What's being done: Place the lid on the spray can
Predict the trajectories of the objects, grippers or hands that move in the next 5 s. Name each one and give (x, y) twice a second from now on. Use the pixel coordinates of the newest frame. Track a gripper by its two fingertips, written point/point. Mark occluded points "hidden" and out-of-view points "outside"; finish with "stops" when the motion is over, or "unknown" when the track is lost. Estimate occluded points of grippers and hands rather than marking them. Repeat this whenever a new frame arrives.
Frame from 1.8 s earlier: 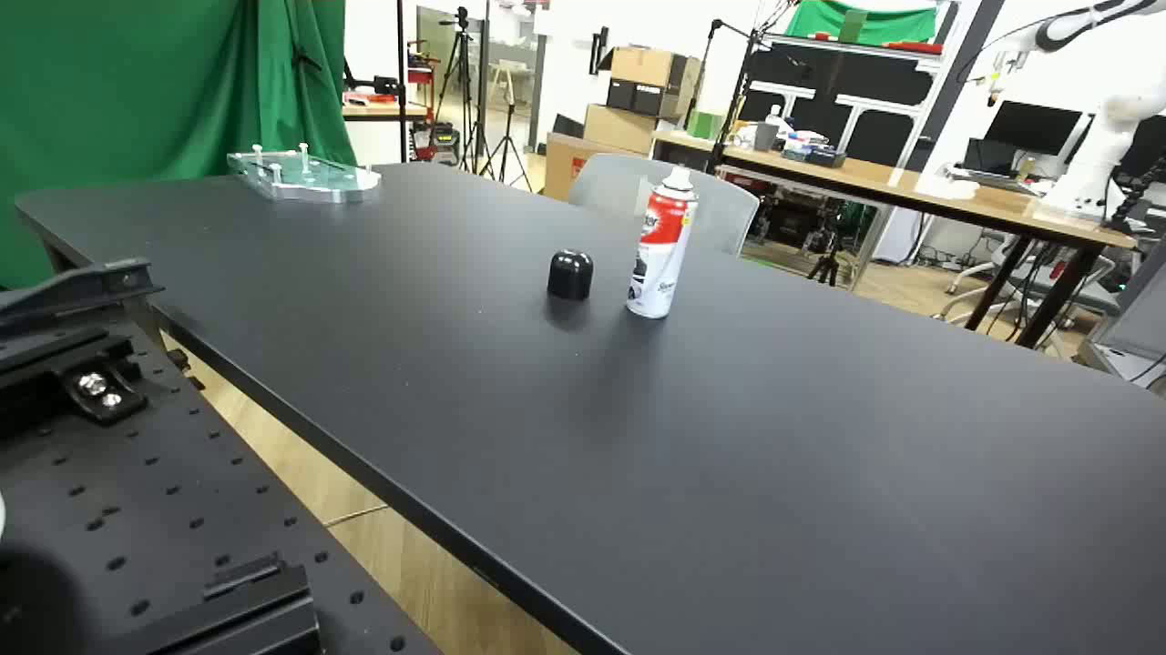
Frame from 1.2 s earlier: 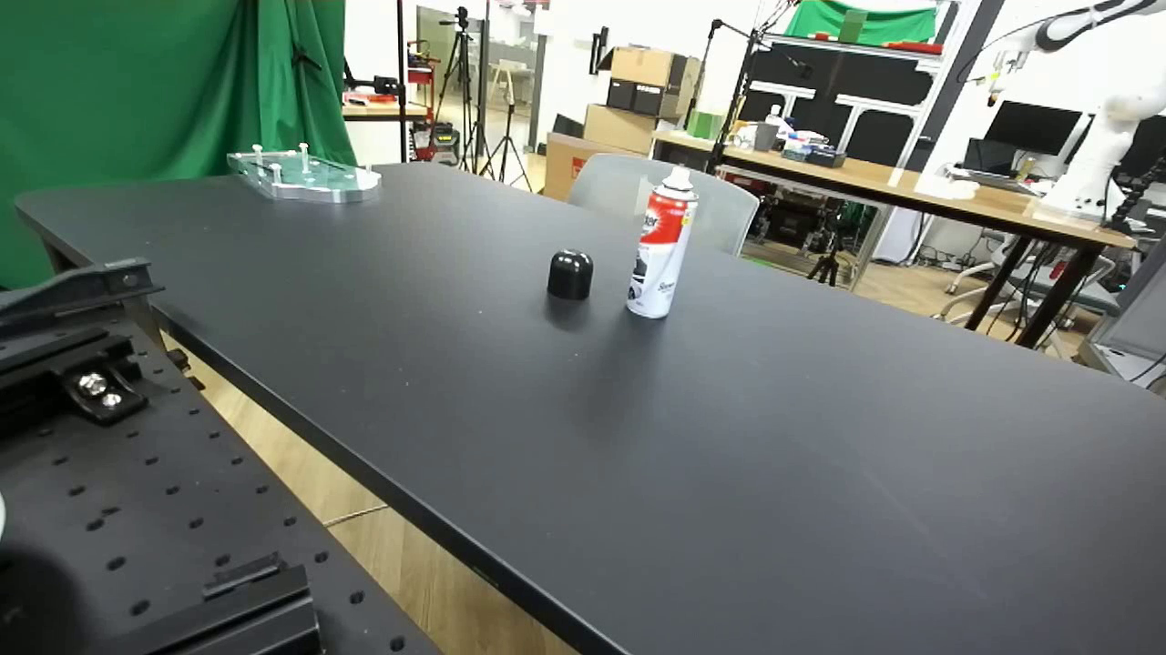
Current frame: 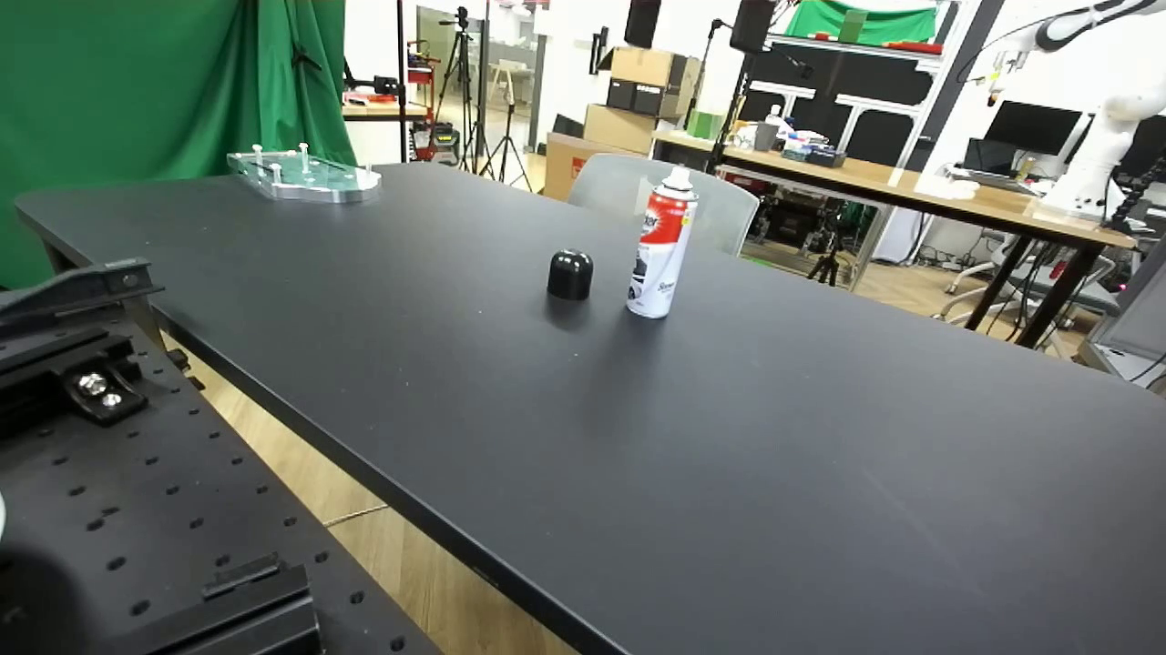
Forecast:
black spray can lid: (570, 275) (570, 275) (570, 275) (570, 275) (570, 275) (570, 275) (570, 275) (568, 273) (556, 267) (574, 222) (582, 129)
gripper: (742, 56)/(642, 51) (704, 174)/(631, 156) (646, 214)/(593, 188) (641, 224)/(587, 198) (602, 254)/(550, 231) (624, 266)/(570, 247) (614, 265)/(563, 246) (589, 270)/(550, 251) (576, 270)/(550, 255) (596, 225)/(569, 213) (609, 134)/(579, 125)

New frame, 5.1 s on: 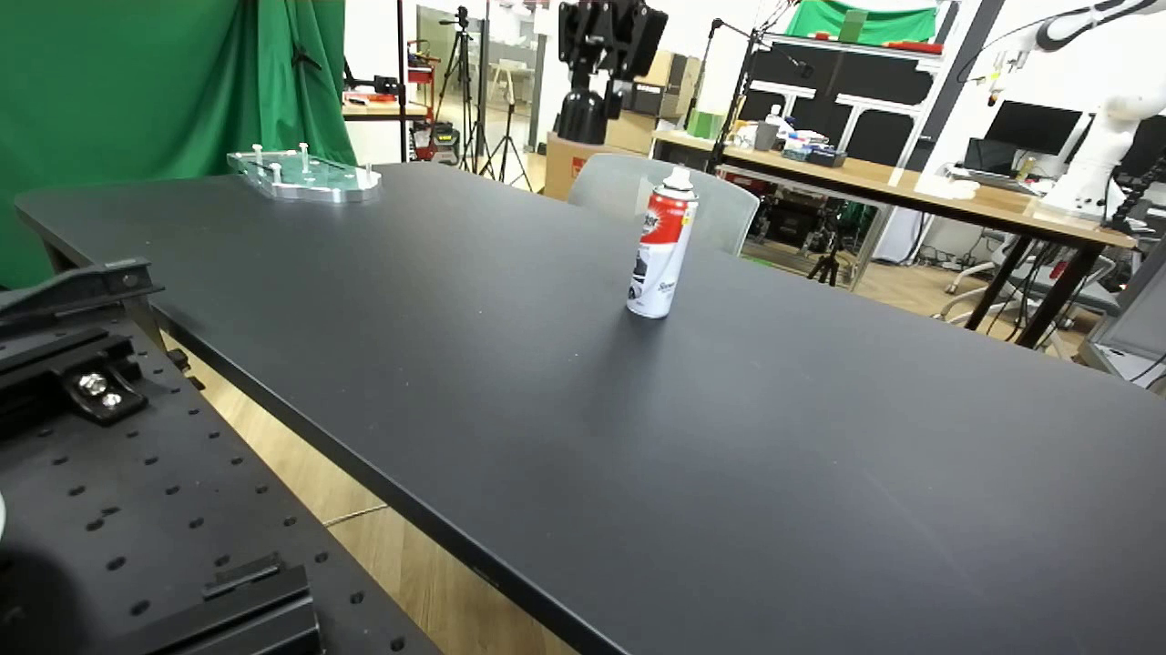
black spray can lid: (583, 116) (628, 43) (654, 55) (734, 90) (710, 122) (696, 137) (691, 145) (688, 154) (686, 163) stops
gripper: (609, 119)/(579, 111) (657, 42)/(624, 41) (687, 55)/(652, 54) (773, 87)/(732, 86) (742, 122)/(707, 117) (724, 137)/(692, 128) (719, 148)/(687, 139) (715, 158)/(684, 148) (714, 164)/(682, 154) (708, 173)/(678, 162) (708, 173)/(677, 162)

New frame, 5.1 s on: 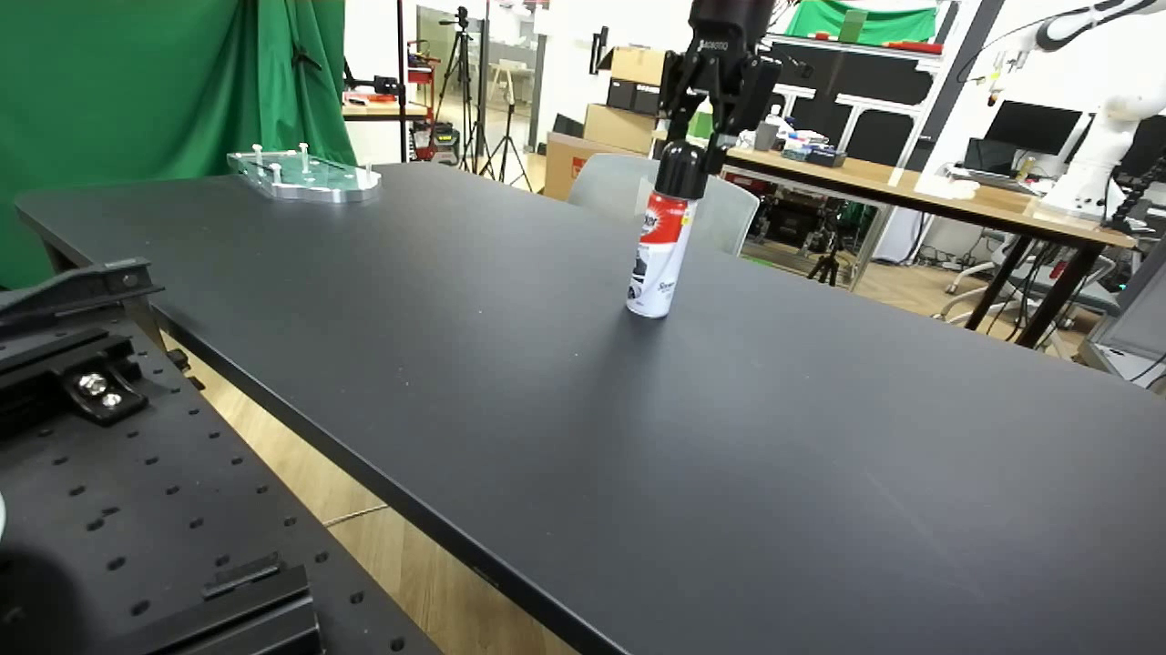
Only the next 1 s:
gripper: (710, 173)/(673, 160) (715, 166)/(663, 149) (716, 149)/(663, 134)

